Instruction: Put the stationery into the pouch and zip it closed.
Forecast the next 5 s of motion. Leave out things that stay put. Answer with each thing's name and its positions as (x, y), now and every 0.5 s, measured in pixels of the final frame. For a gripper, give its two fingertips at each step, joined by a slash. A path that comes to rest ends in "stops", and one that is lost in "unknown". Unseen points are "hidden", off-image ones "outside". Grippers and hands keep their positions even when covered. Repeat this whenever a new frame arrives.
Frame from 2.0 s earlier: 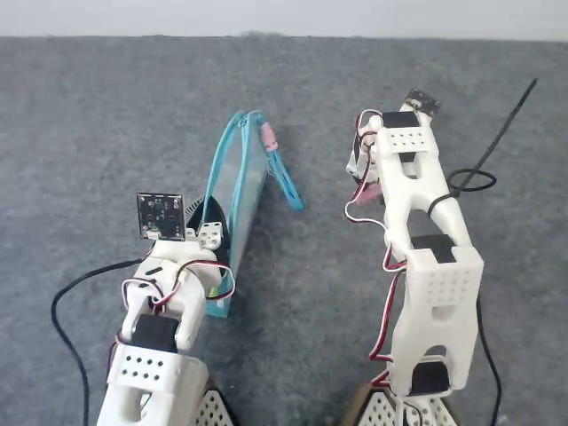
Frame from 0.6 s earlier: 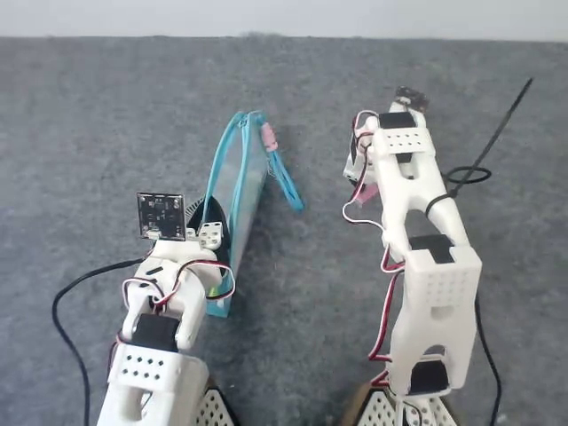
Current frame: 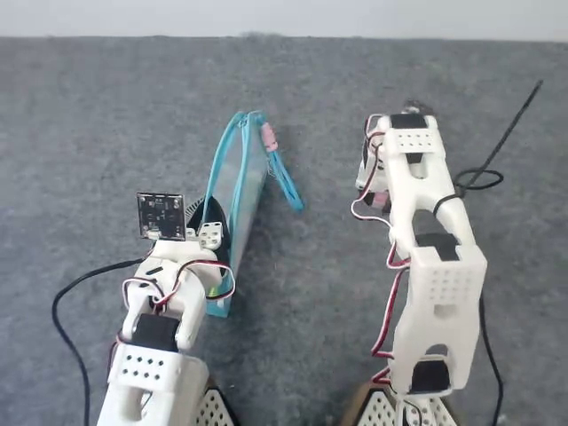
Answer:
blue mesh zipper pouch: (233, 209) (233, 209) (233, 209) (233, 209) (233, 209) (233, 209) (238, 214) (245, 219) (246, 218) (239, 214) (234, 210)
small pink stationery case: (397, 190) (329, 162) (270, 142) (239, 144) (220, 142) (214, 148) (230, 147) (250, 146) (259, 152) (248, 177) (233, 201)
right gripper: (382, 203)/(389, 186) (322, 180)/(333, 171) (270, 164)/(285, 159) (239, 167)/(255, 162) (222, 166)/(237, 159) (215, 167)/(232, 159) (228, 163)/(246, 156) (245, 161)/(263, 156) (250, 165)/(270, 159) (246, 170)/(269, 161) (281, 181)/(303, 168)

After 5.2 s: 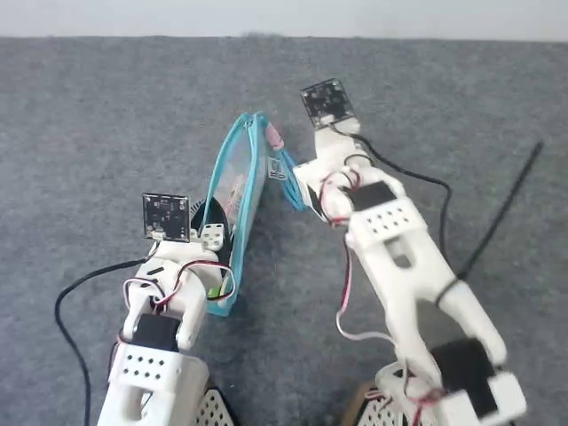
blue mesh zipper pouch: (234, 210) (234, 210) (234, 210) (234, 210) (237, 211) (238, 215) (242, 225) (263, 228) (271, 243) (266, 229) (266, 229)
small pink stationery case: (233, 201) (233, 201) (233, 201) (233, 201) (236, 200) (238, 198) hidden hidden (290, 233) hidden (282, 222)
left gripper: (205, 200)/(212, 198) (205, 200)/(212, 198) (205, 200)/(212, 198) (205, 200)/(212, 198) (211, 200)/(217, 198) (215, 201)/(221, 199) (215, 202)/(222, 200) (217, 204)/(225, 202) (226, 206)/(233, 205) (225, 212)/(231, 210) (225, 212)/(231, 210)
right gripper: (300, 184)/(322, 171) (287, 190)/(307, 178) (290, 170)/(305, 161) (293, 151)/(303, 145) (284, 113)/(292, 108) (256, 106)/(264, 100) (233, 197)/(241, 191) (216, 271)/(220, 263) (201, 310)/(204, 303) (260, 251)/(305, 182) (327, 180)/(357, 153)

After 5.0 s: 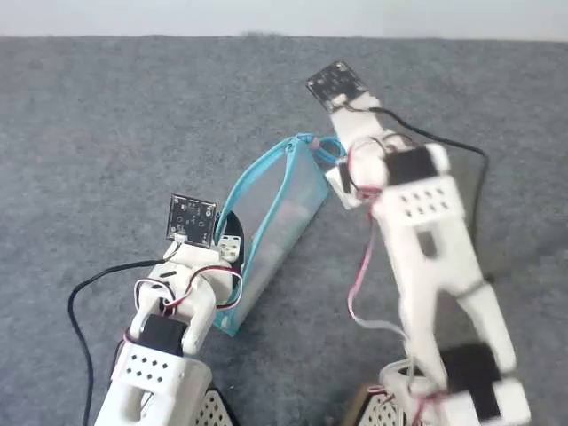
right gripper: (327, 180)/(357, 153) (310, 171)/(336, 137) (306, 170)/(323, 113) (292, 157)/(310, 93) (295, 135)/(326, 94) (294, 119)/(333, 106) (279, 141)/(313, 138) (302, 154)/(331, 155) (313, 163)/(342, 164) (315, 164)/(343, 168) (314, 148)/(340, 160)

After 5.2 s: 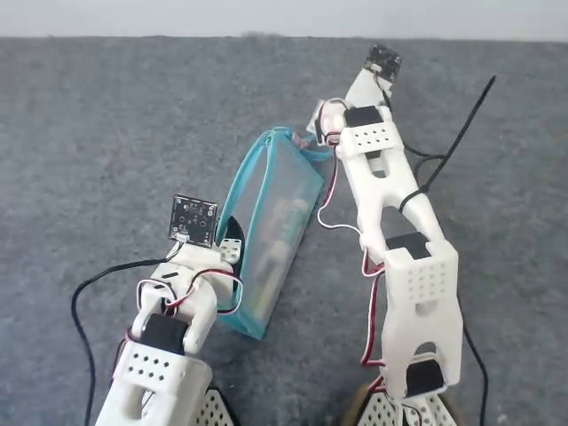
blue mesh zipper pouch: (267, 231) (267, 231) (268, 231) (272, 233) (282, 237) (291, 243) (296, 248) stops
small pink stationery case: (276, 218) (276, 218) (277, 219) (284, 221) (290, 227) (295, 231) stops
white and green glue stick: (289, 230) (289, 230) (290, 230) (293, 232) (304, 237) hidden hidden hidden hidden hidden hidden
left gripper: (225, 216)/(231, 215) (225, 216)/(231, 215) (225, 216)/(232, 215) (229, 216)/(236, 215) (242, 220)/(249, 219) (256, 231)/(263, 231) (265, 242)/(272, 244) (265, 242)/(272, 244) (265, 242)/(272, 244) (265, 242)/(272, 244) (256, 237)/(265, 239)
right gripper: (313, 142)/(339, 157) (313, 157)/(330, 165) (341, 179)/(351, 181) (411, 182)/(418, 183) (470, 178)/(476, 179) (434, 184)/(442, 180) (364, 200)/(379, 182) (358, 248)/(399, 182) (370, 226)/(407, 126) (339, 211)/(346, 123) (339, 206)/(333, 164)

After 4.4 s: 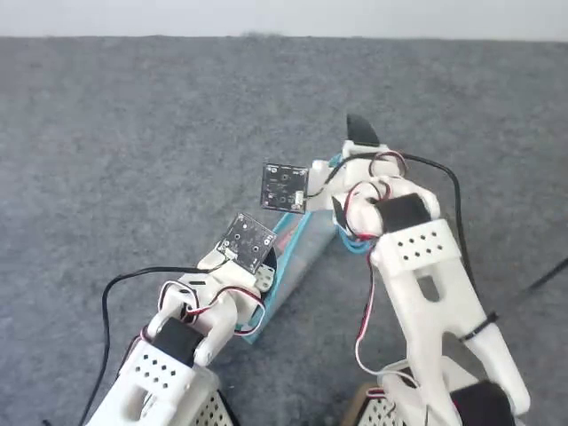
blue mesh zipper pouch: (296, 248) (296, 250) (292, 240) (288, 230) (284, 222) (282, 219) (280, 221) (278, 222) (279, 221) (281, 229) (279, 232)
small pink stationery case: (298, 233) (297, 234) (302, 233) (308, 231) (310, 230) (308, 229) (307, 231) (305, 233) (302, 234) (301, 237) (296, 239)
white and green glue stick: hidden hidden hidden hidden (308, 249) (306, 246) (304, 249) (302, 251) (301, 252) (296, 253) (290, 252)
green-capped pen: hidden hidden hidden hidden (259, 238) (259, 236) (255, 238) (253, 236) (253, 231) (253, 225) (251, 218)
left gripper: (265, 242)/(272, 244) (265, 242)/(272, 244) (221, 218)/(241, 217) (176, 194)/(210, 190) (173, 185)/(218, 168) (210, 195)/(261, 161) (218, 201)/(256, 176) (223, 202)/(243, 188) (225, 200)/(232, 195) (225, 199)/(231, 195) (219, 197)/(225, 193)
right gripper: (339, 213)/(350, 114) (337, 203)/(330, 158) (347, 219)/(345, 189) (357, 235)/(360, 219) (359, 242)/(365, 235) (353, 238)/(359, 231) (349, 245)/(355, 238) (347, 248)/(354, 241) (349, 247)/(356, 240) (363, 258)/(369, 251) (369, 268)/(374, 260)

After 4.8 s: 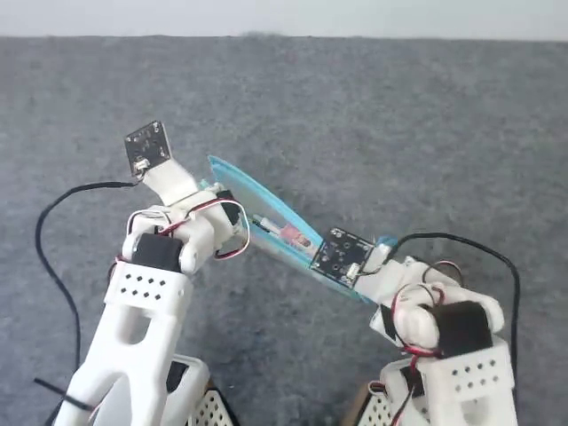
blue mesh zipper pouch: (283, 233) (274, 231) (265, 228) (260, 226) (256, 223) (259, 228) (259, 223) (263, 214) (271, 201) (272, 198) (272, 196)
small pink stationery case: (300, 239) (291, 240) (282, 240) (275, 235) (268, 231) (268, 233) (270, 229) (288, 227) hidden hidden hidden
white and green glue stick: (294, 254) (284, 248) (276, 244) (270, 243) (264, 242) (261, 241) (258, 236) (269, 233) (291, 224) hidden hidden
green-capped pen: (253, 222) (248, 213) (243, 205) (236, 205) (230, 205) (230, 205) (230, 205) (240, 207) (264, 199) hidden hidden
left gripper: (225, 199)/(230, 194) (211, 194)/(217, 190) (199, 191)/(204, 186) (192, 190)/(197, 186) (185, 190)/(190, 185) (185, 190)/(190, 185) (185, 190)/(190, 185) (202, 193)/(208, 189) (232, 203)/(238, 201) (237, 202)/(243, 199) (238, 201)/(245, 198)
right gripper: (372, 265)/(376, 257) (364, 271)/(370, 263) (355, 275)/(363, 267) (341, 277)/(352, 261) (328, 278)/(341, 255) (330, 299)/(344, 264) (326, 280)/(348, 233) (328, 248)/(337, 235) (292, 197)/(298, 189) (274, 199)/(280, 191) (256, 202)/(262, 194)

